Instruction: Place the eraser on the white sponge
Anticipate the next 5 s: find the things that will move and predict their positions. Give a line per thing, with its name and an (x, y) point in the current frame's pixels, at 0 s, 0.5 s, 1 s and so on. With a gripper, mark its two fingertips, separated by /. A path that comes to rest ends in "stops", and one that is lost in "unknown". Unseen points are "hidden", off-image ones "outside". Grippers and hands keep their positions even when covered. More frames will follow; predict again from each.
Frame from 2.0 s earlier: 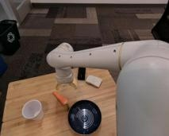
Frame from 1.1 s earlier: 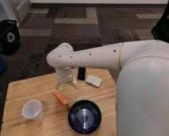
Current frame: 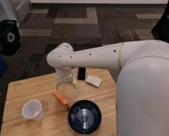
robot's right gripper: (60, 89)/(76, 88) (60, 89)/(76, 88) (60, 89)/(76, 88) (60, 89)/(76, 88) (60, 89)/(76, 88) (60, 89)/(76, 88) (60, 89)/(76, 88) (60, 89)/(76, 88) (62, 84)/(78, 83) (67, 78)/(82, 77) (70, 74)/(85, 73)

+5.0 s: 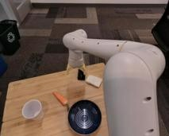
robot's right gripper: (70, 74)/(85, 73) (71, 70)/(85, 70) (71, 70)/(85, 70) (71, 70)/(85, 70) (76, 68)/(89, 68) (75, 68)/(88, 68) (75, 70)/(88, 69) (76, 71)/(89, 70) (76, 71)/(88, 71) (77, 72)/(88, 71) (81, 70)/(83, 70)

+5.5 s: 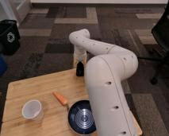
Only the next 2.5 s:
black eraser: (80, 69) (85, 73) (90, 78) (92, 80) stops
robot's right gripper: (81, 67)/(82, 67) (86, 71)/(87, 71) (93, 75)/(94, 76) (94, 77)/(95, 77) (94, 78)/(96, 78) (89, 77)/(101, 80)

